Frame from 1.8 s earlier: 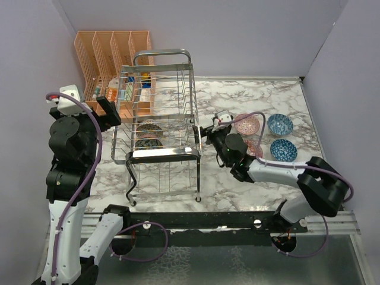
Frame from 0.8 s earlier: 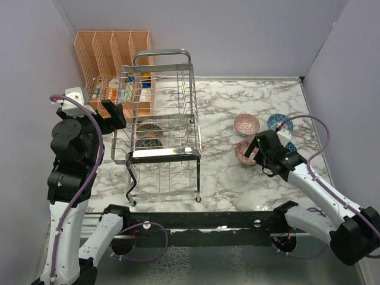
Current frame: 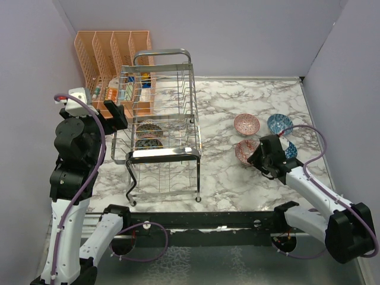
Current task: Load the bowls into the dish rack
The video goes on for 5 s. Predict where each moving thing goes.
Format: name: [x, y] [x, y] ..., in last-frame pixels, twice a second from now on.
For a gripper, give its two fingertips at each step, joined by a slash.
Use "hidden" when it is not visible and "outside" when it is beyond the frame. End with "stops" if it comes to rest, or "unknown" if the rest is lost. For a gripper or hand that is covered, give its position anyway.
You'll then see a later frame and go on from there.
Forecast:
red patterned bowl: [248, 152] [245, 155] [240, 142] [205, 135] [185, 129] [165, 144] [155, 153] [148, 157] [142, 162] [142, 164] [144, 165]
metal wire dish rack: [159, 126] [159, 126] [159, 126] [159, 126] [159, 126] [159, 126] [159, 126] [156, 128] [153, 131] stops
robot's left gripper: [96, 109]/[122, 104] [96, 109]/[122, 104] [96, 109]/[122, 104] [95, 109]/[121, 104] [92, 110]/[119, 104] [90, 112]/[117, 106] stops
robot's right gripper: [250, 159]/[257, 164] [255, 162]/[255, 162] [251, 145]/[251, 145] [214, 132]/[214, 132] [193, 123]/[193, 123] [173, 137]/[173, 137] [161, 143]/[161, 143] [150, 151]/[150, 151] [149, 153]/[149, 153] [148, 156]/[151, 152] [148, 161]/[157, 149]

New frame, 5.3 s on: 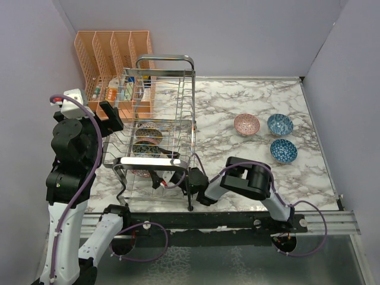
pink floral bowl: [246, 125] [246, 125] [246, 125] [246, 125] [246, 125] [246, 125] [246, 125] [245, 125] [237, 126] [223, 130] [197, 130]
robot's right gripper: [148, 168]/[158, 150] [151, 165]/[161, 146] [152, 164]/[163, 144] [169, 154]/[183, 136] [198, 131]/[215, 127] [236, 124]/[248, 129] [242, 128]/[253, 136] [247, 129]/[253, 134] [252, 131]/[252, 131] [234, 126]/[234, 126] [207, 123]/[207, 123]

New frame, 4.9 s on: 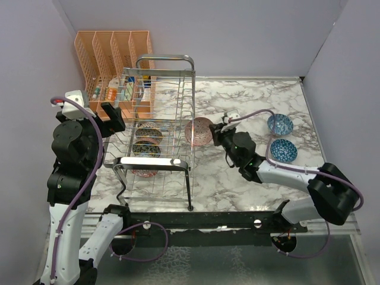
pink floral bowl: [199, 131] [185, 122] [176, 119] [177, 123] [178, 125] [178, 127] stops
robot's right gripper: [212, 124]/[212, 124] [195, 114]/[195, 114] [187, 110]/[187, 110] [186, 116]/[186, 116] [187, 118]/[188, 118] [188, 126]/[194, 121] [190, 119]/[200, 113] [200, 122]/[212, 118] [268, 119]/[278, 124] [287, 129]/[294, 138] [283, 132]/[287, 137]

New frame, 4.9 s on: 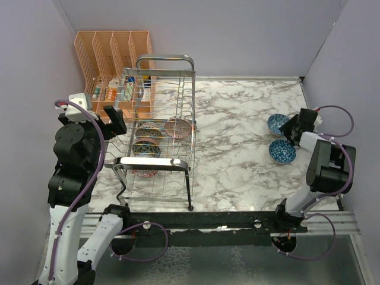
light blue floral bowl: [280, 125] [279, 121] [236, 122] [200, 130] [187, 132] [180, 131] [179, 137] [176, 140] [175, 141] [175, 141] [179, 140]
robot's right gripper: [282, 130]/[288, 137] [285, 132]/[285, 132] [253, 113]/[253, 113] [211, 126]/[211, 126] [191, 124]/[191, 123] [190, 121]/[190, 121] [188, 125]/[188, 125] [183, 125]/[183, 124] [178, 129]/[182, 125] [176, 131]/[185, 122] [182, 133]/[194, 124]

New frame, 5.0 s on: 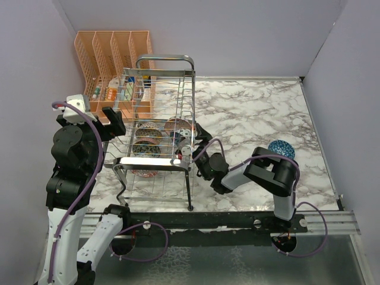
dark blue geometric bowl: [281, 152] [281, 152] [281, 152] [281, 152] [281, 152] [281, 152] [281, 152] [281, 152] [276, 150] [240, 142] [201, 149]
robot's left gripper: [92, 115]/[119, 110] [92, 115]/[119, 110] [92, 115]/[119, 110] [92, 115]/[119, 110] [93, 116]/[120, 111] [96, 116]/[123, 112] [104, 115]/[130, 113] [104, 115]/[131, 112] [104, 115]/[131, 112] [104, 115]/[130, 113] [100, 116]/[127, 113]
robot's right gripper: [182, 133]/[195, 124] [176, 132]/[189, 123] [170, 135]/[183, 124] [175, 142]/[188, 131] [219, 141]/[235, 140] [274, 139]/[289, 150] [285, 152]/[294, 163] [283, 161]/[287, 166] [284, 160]/[284, 160] [249, 140]/[249, 140] [209, 144]/[209, 144]

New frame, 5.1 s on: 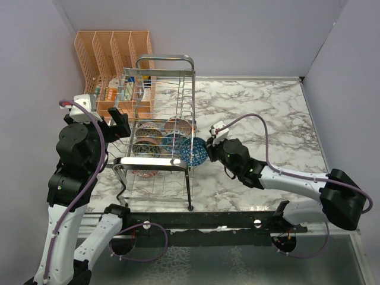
dark blue geometric bowl: [194, 151] [179, 153] [176, 149] [175, 154] [173, 157] [173, 158] [173, 156] [173, 154] [174, 157] stops
robot's right gripper: [204, 143]/[204, 143] [186, 142]/[186, 142] [186, 138]/[186, 138] [183, 147]/[183, 147] [179, 149]/[179, 149] [180, 150]/[180, 150] [180, 148]/[180, 148] [180, 147]/[180, 147] [180, 150]/[181, 149] [177, 153]/[183, 146] [183, 152]/[193, 145]

